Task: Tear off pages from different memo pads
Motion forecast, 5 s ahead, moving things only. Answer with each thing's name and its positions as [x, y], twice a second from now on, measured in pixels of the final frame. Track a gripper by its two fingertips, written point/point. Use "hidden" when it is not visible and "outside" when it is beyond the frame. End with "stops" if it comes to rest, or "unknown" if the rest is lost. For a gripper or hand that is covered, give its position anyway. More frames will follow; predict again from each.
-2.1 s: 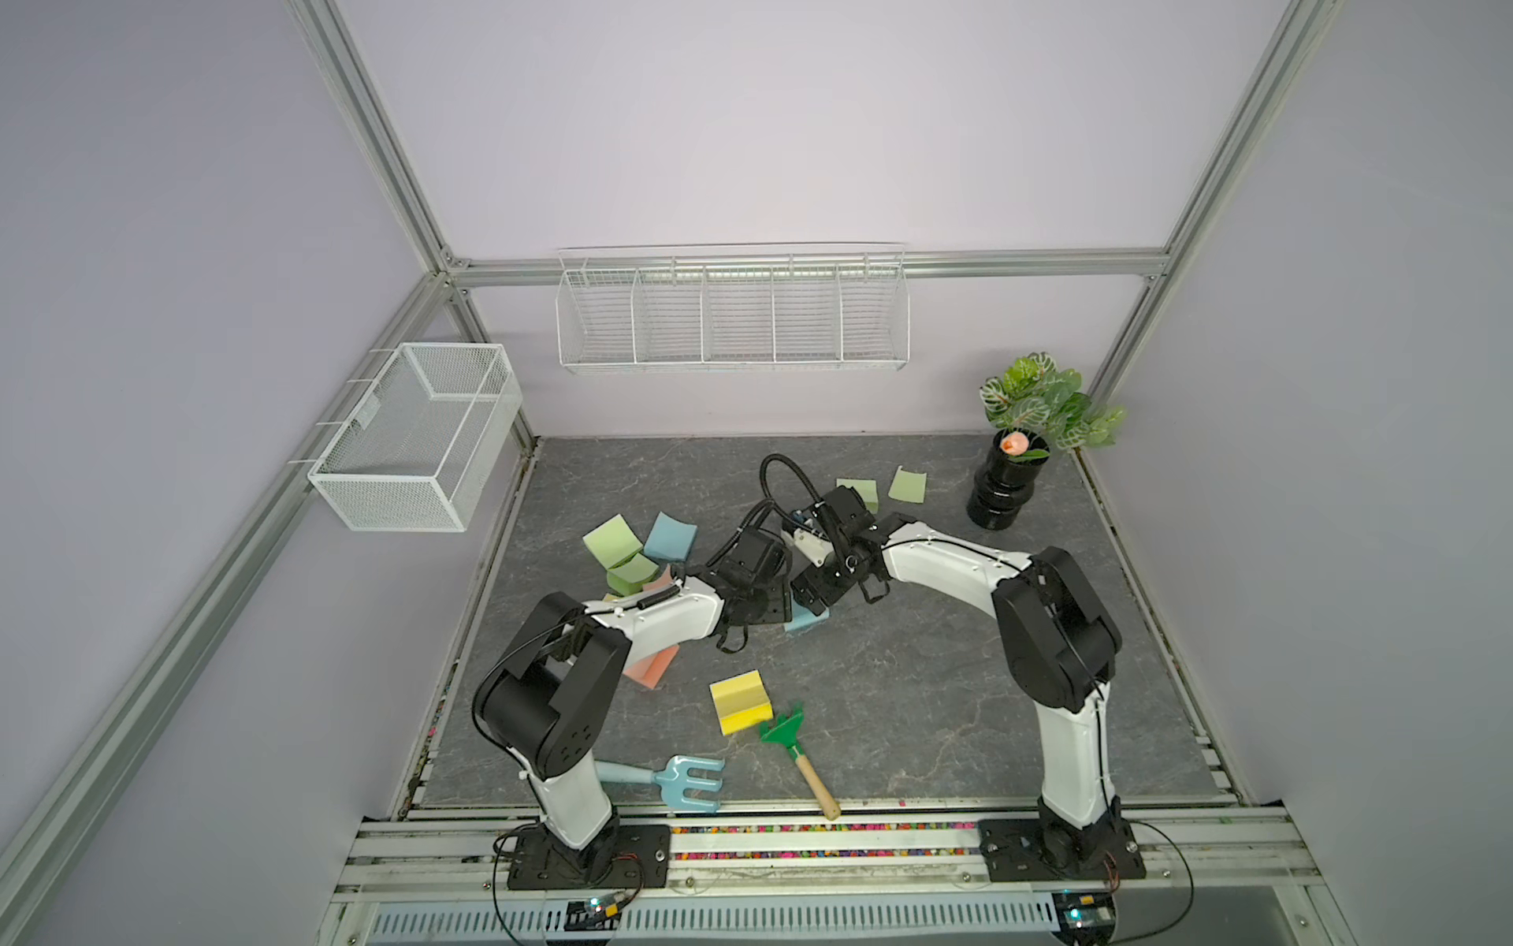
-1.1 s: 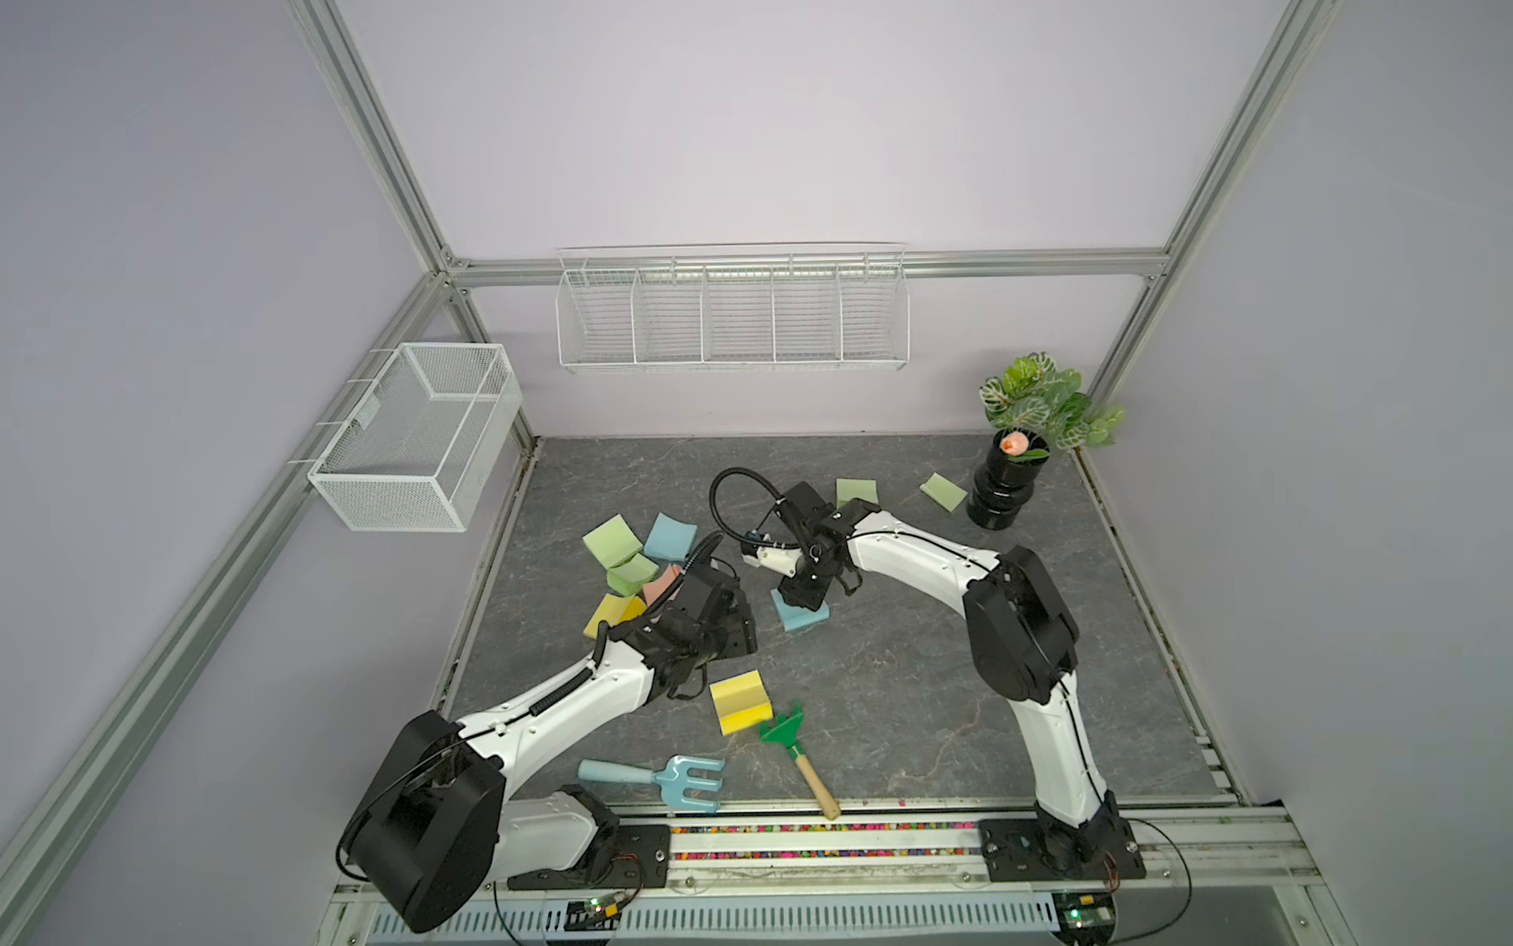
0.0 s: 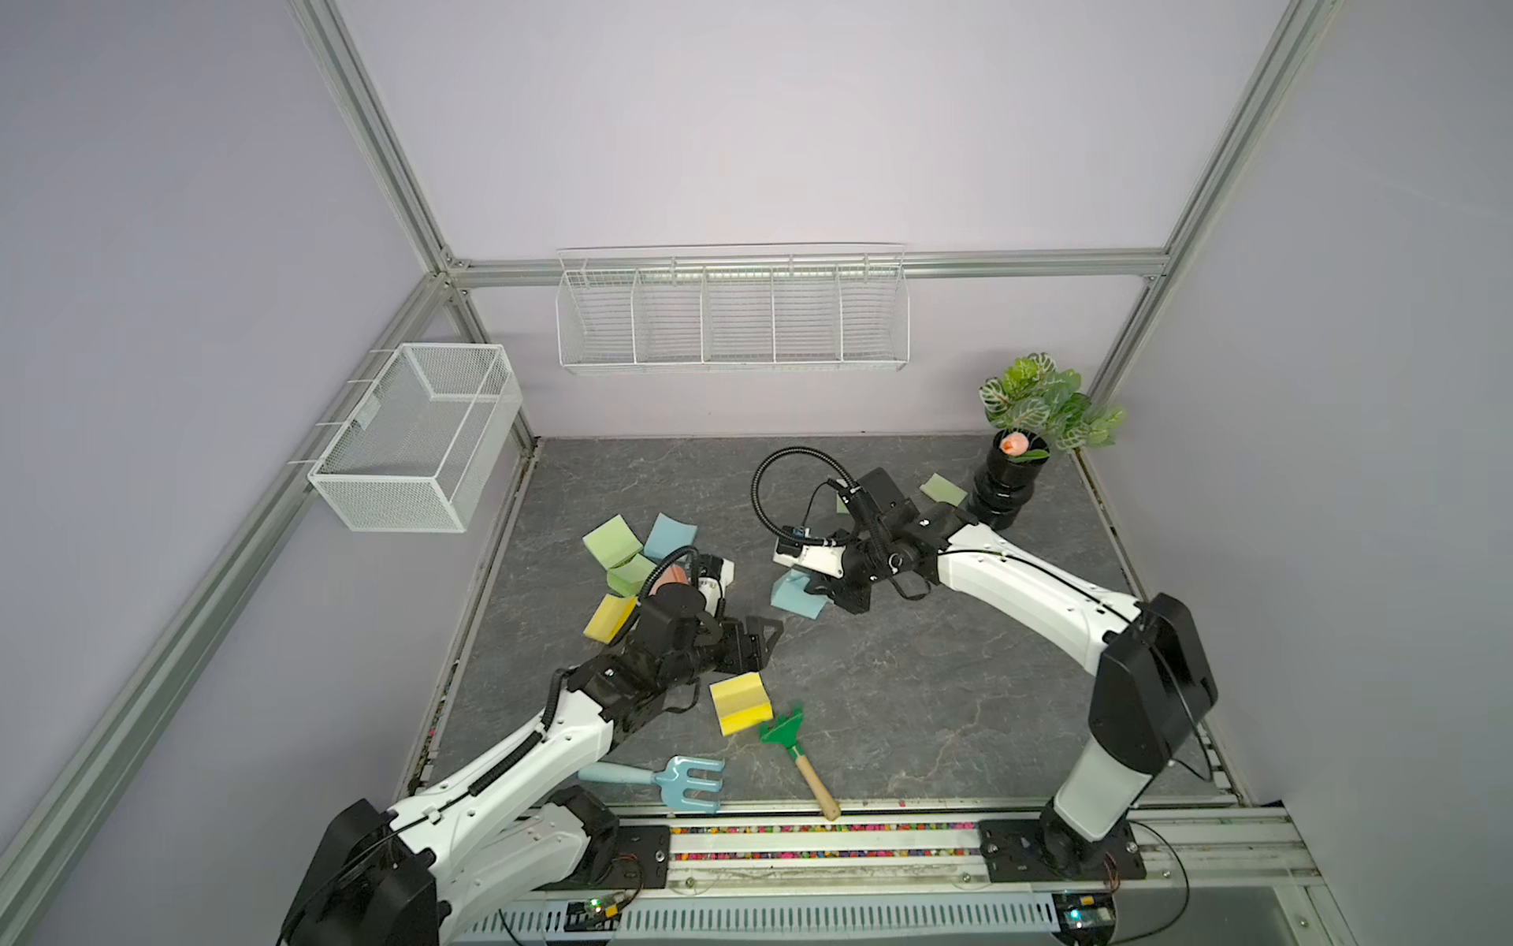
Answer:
blue memo pad: [799, 596] [797, 636] [800, 642] [801, 644] [786, 634] [740, 620] [720, 625] stops
blue memo page: [799, 591] [811, 615] [817, 616] [820, 616] [820, 595] hidden hidden hidden hidden hidden [912, 539]
robot's left gripper: [739, 623]/[781, 627] [759, 616]/[798, 629] [780, 619]/[794, 624] [785, 621]/[793, 623] [777, 617]/[782, 618] [721, 608]/[726, 608] [701, 620]/[707, 619] [706, 622]/[712, 621] stops
robot's right gripper: [806, 589]/[807, 588] [810, 614]/[810, 612] [814, 624]/[813, 622] [817, 623]/[817, 621] [824, 602]/[824, 601] [849, 550]/[850, 548] [918, 524]/[918, 522] [921, 520]/[921, 518] [913, 553]/[913, 527] [908, 520]/[914, 503] [918, 523]/[926, 515]

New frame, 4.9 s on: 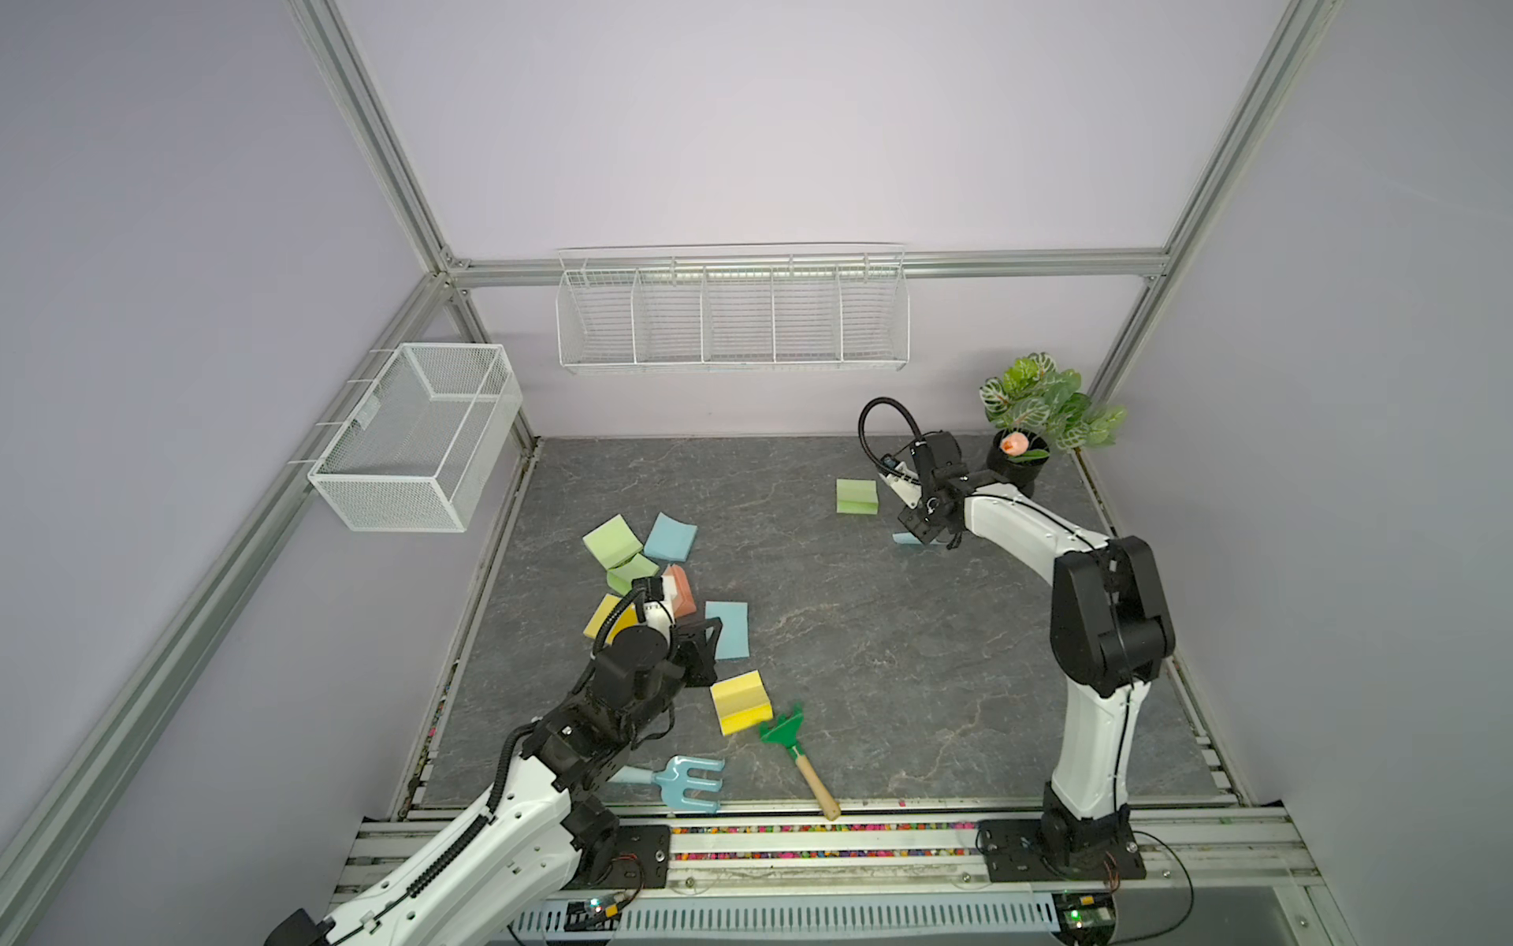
blue memo pad: [726, 629] [751, 615] [799, 577] [843, 547] [856, 543] stops
yellow memo pad: [740, 702] [740, 702] [740, 702] [740, 702] [740, 702] [740, 702] [740, 702] [743, 702] [762, 699] [796, 691] [806, 687]
yellow memo page: [740, 702] [740, 702] [740, 702] [740, 702] [740, 702] [740, 702] [740, 702] [743, 702] [762, 699] [796, 691] [806, 687]
robot's left gripper: [712, 623]/[718, 622] [728, 618]/[734, 617] [794, 561]/[799, 559] [837, 539]/[840, 536] [847, 541]/[852, 537] [810, 553]/[847, 537] [712, 656]/[753, 646] [710, 704]/[746, 690] [731, 705]/[764, 691] [772, 678]/[802, 664] [778, 672]/[807, 659]
robot's right gripper: [918, 512]/[925, 505] [921, 542]/[930, 534] [912, 552]/[926, 541] [948, 543]/[1000, 534] [949, 557]/[998, 555] [944, 561]/[993, 561] [879, 592]/[924, 579] [836, 654]/[876, 630] [829, 659]/[870, 634] [831, 658]/[877, 634] [836, 674]/[860, 674]

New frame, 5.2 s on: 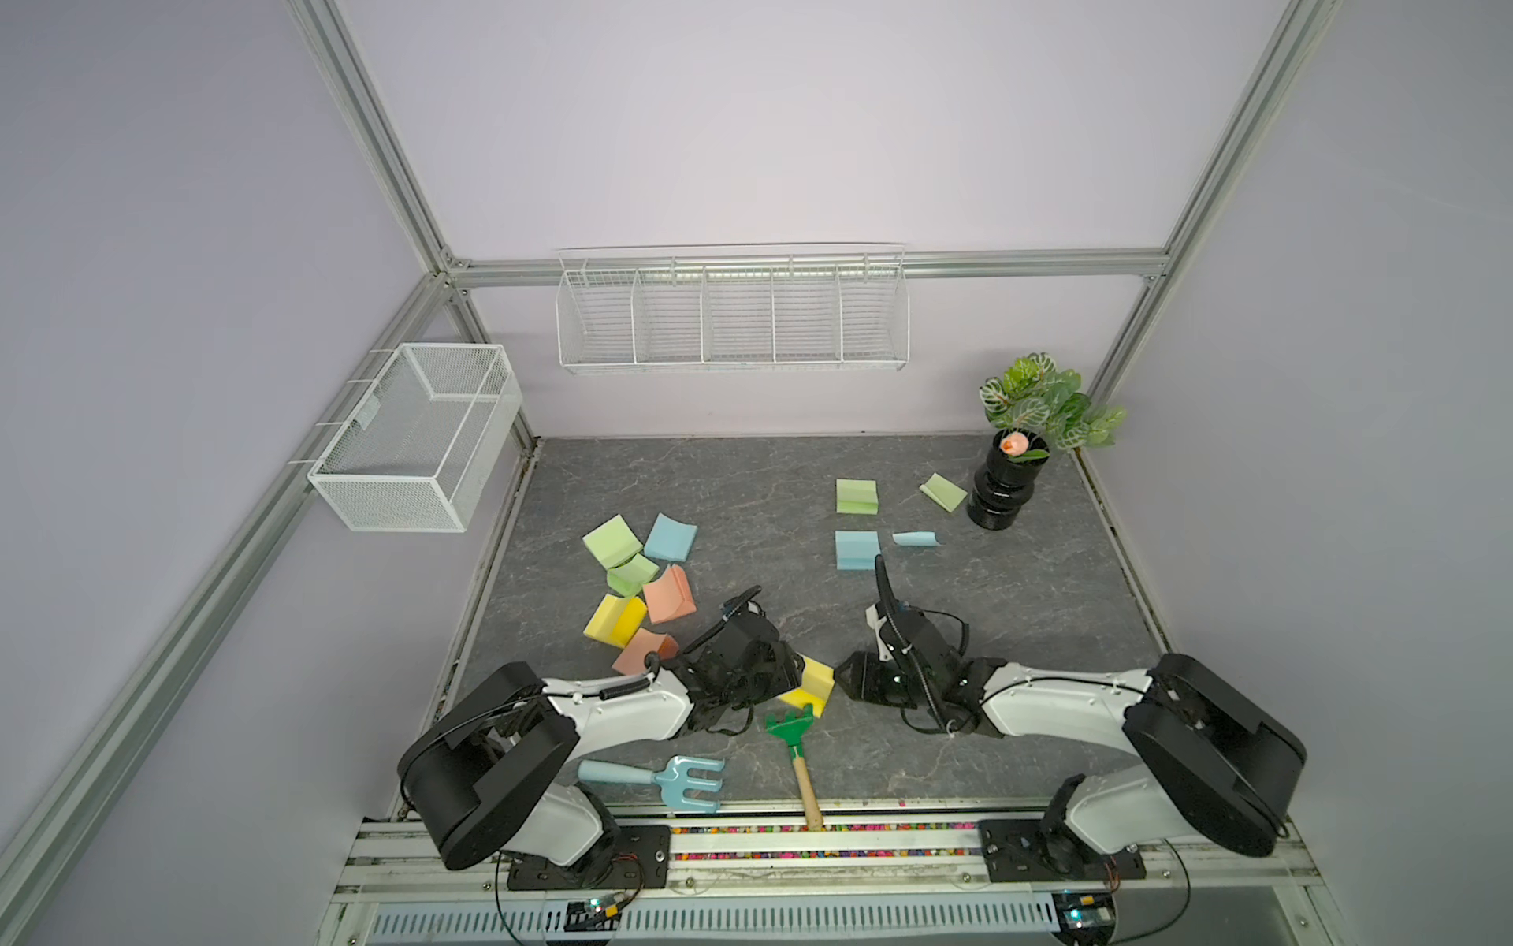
yellow memo pad: [806, 686] [806, 683] [811, 665] stops
yellow memo page: [806, 686] [806, 683] [811, 665] stops
robot's left gripper: [774, 676]/[803, 664] [773, 679]/[799, 668] [784, 667]/[809, 657] [784, 641]/[813, 636] [780, 663]/[812, 671] [782, 661]/[814, 668] [775, 650]/[807, 657] [781, 656]/[817, 663] [783, 660]/[818, 666] [774, 660]/[810, 665] [775, 647]/[811, 651]
robot's right gripper: [834, 674]/[853, 677] [821, 677]/[836, 682] [811, 638]/[827, 643] [829, 605]/[859, 605] [860, 623]/[897, 605] [856, 622]/[893, 602] [852, 628]/[888, 607] [848, 637]/[886, 614] [849, 638]/[887, 614] [843, 645]/[880, 620] [831, 651]/[866, 626]

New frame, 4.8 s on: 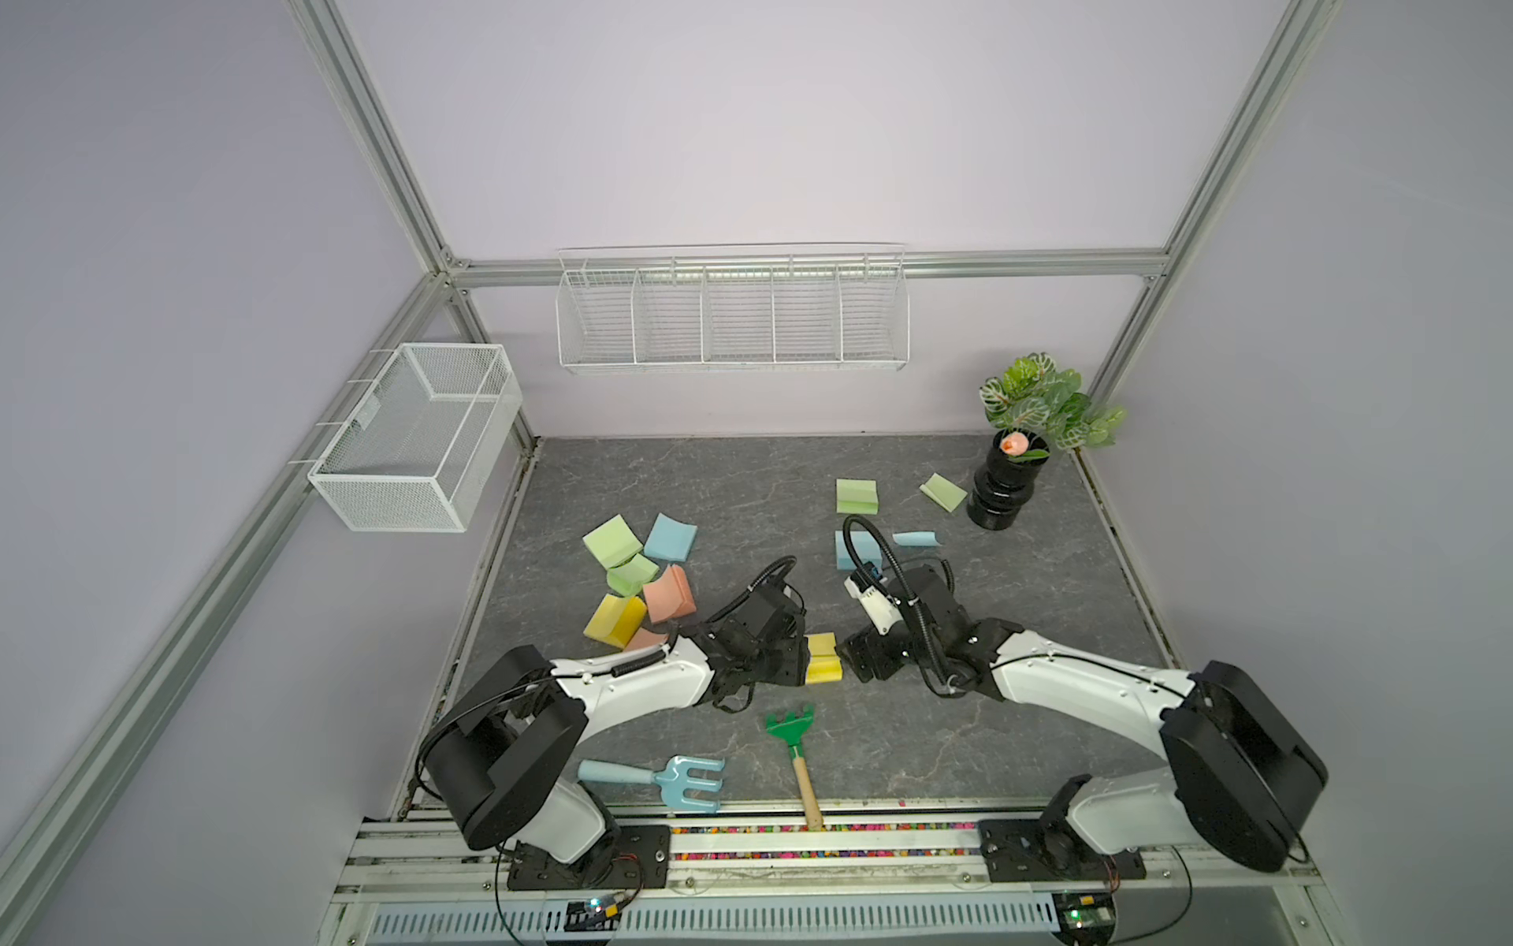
yellow memo pad: [816, 657] [815, 657] [813, 658] [813, 661] [811, 663] [806, 656] [805, 667] [801, 668] [790, 649] [753, 644] [733, 647]
robot's left gripper: [772, 654]/[809, 659] [774, 645]/[811, 648] [756, 628]/[794, 627] [699, 645]/[739, 640] [702, 657]/[743, 653] [745, 648]/[790, 659] [765, 654]/[804, 672] [784, 655]/[793, 660] [773, 644]/[779, 646] [722, 641]/[729, 642] [716, 644]/[724, 644]
robot's right gripper: [836, 649]/[872, 624] [825, 651]/[860, 626] [811, 649]/[842, 621] [807, 648]/[820, 626] [810, 656]/[810, 655] [810, 643]/[810, 641] [813, 655]/[812, 653] [812, 657]/[812, 655] [820, 628]/[820, 626] [873, 561]/[873, 559] [926, 566]/[926, 564]

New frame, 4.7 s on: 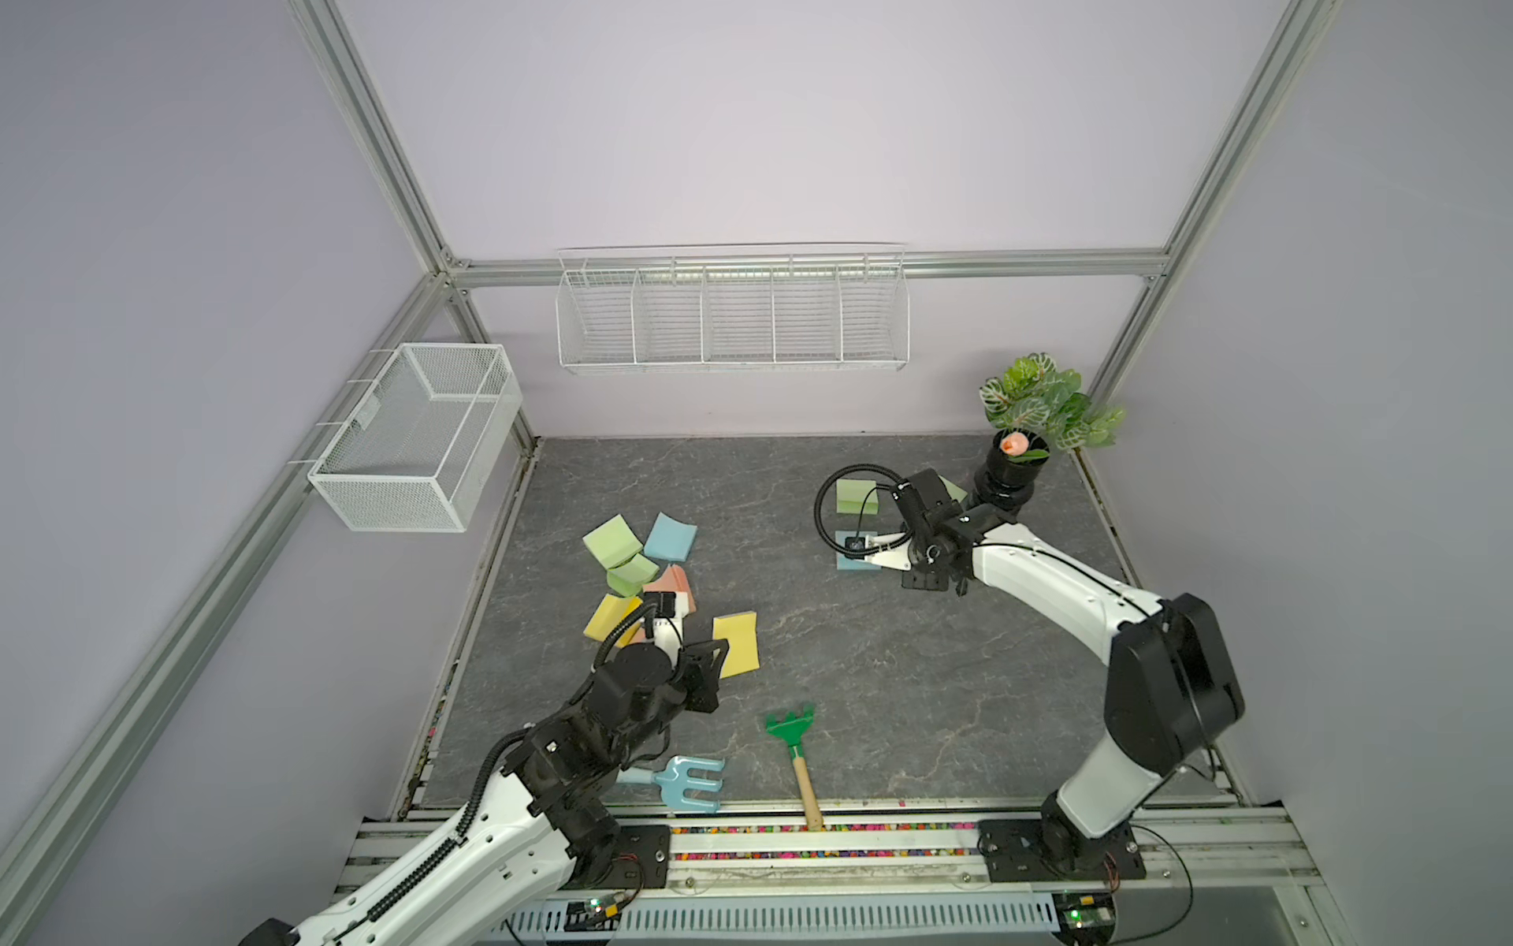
yellow memo pad: [735, 643] [732, 650] [762, 643] [826, 615] [865, 605] stops
robot's left gripper: [718, 643]/[726, 643] [715, 644]/[724, 645] [733, 637]/[739, 636] [826, 592]/[831, 590] [844, 599]/[859, 590] [792, 587]/[848, 572] [621, 602]/[676, 575] [638, 605]/[689, 586] [656, 597]/[695, 587] [697, 606]/[722, 604] [779, 632]/[806, 636]
robot's right gripper: [911, 556]/[911, 555] [926, 584]/[927, 569] [937, 517]/[982, 474] [966, 602]/[1014, 594] [991, 607]/[1035, 610] [974, 606]/[1019, 609] [904, 634]/[948, 623] stops

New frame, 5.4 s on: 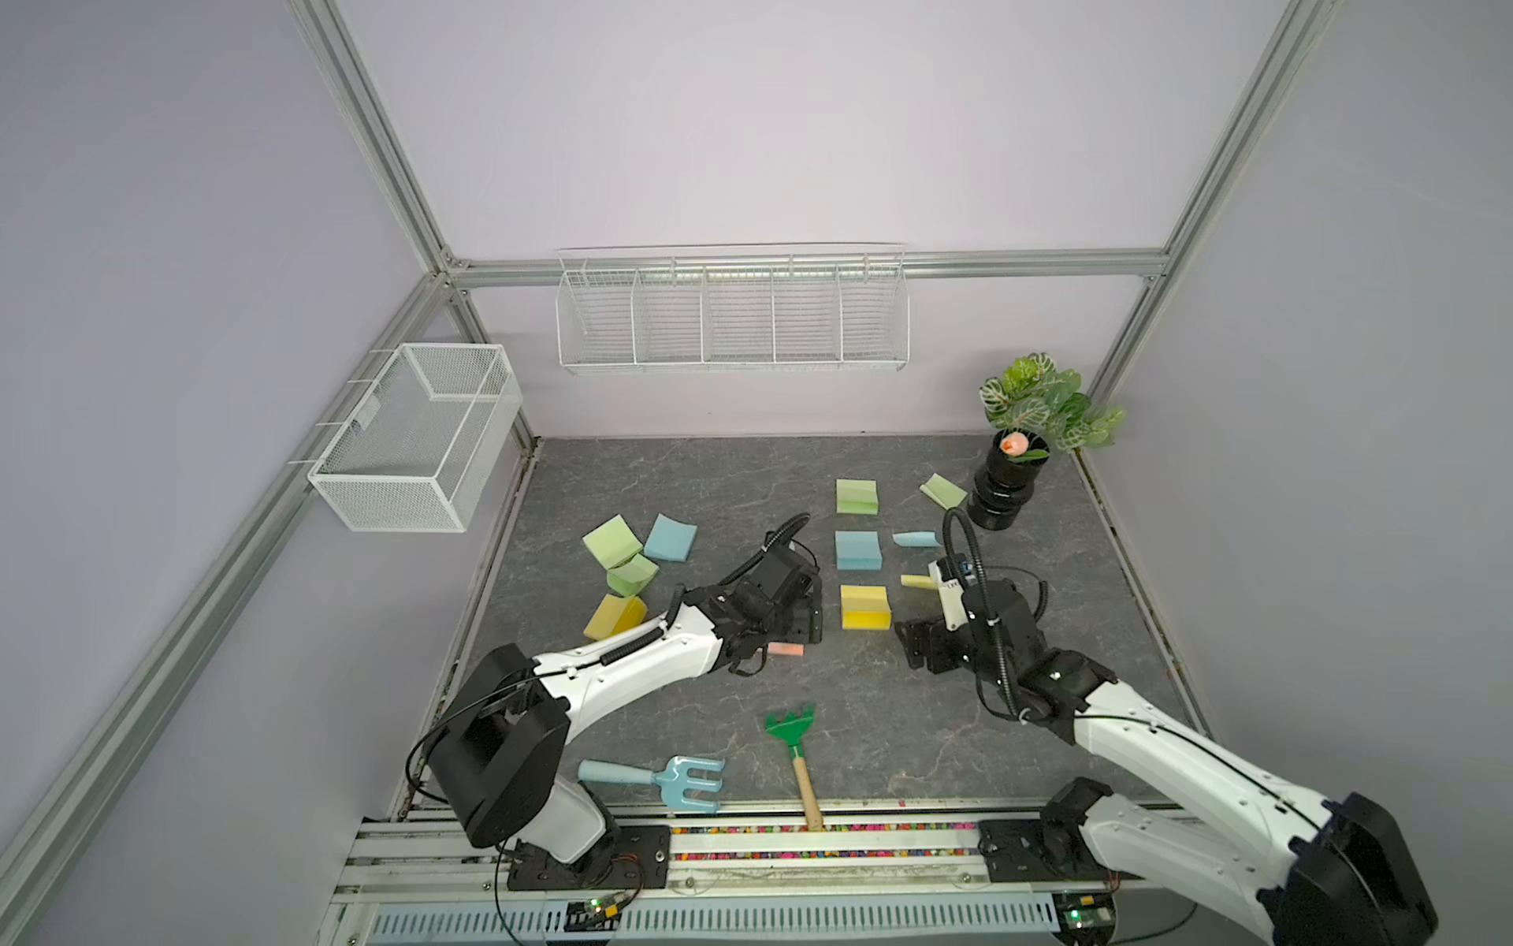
robot's left gripper: [769, 609]/[818, 613] [751, 612]/[800, 611] [755, 614]/[799, 614] [751, 621]/[792, 619] [738, 626]/[778, 625] [734, 628]/[774, 627] [723, 625]/[764, 622] [665, 635]/[708, 625] [657, 641]/[699, 630] [655, 645]/[696, 634] [672, 637]/[722, 630]
robot's right gripper: [897, 624]/[944, 612] [870, 628]/[914, 614] [862, 635]/[905, 619] [858, 635]/[901, 618] [834, 617]/[876, 597] [788, 598]/[827, 578] [788, 622]/[819, 590] [779, 627]/[789, 575] [774, 632]/[764, 596] [771, 628]/[770, 626] [764, 599]/[764, 597]

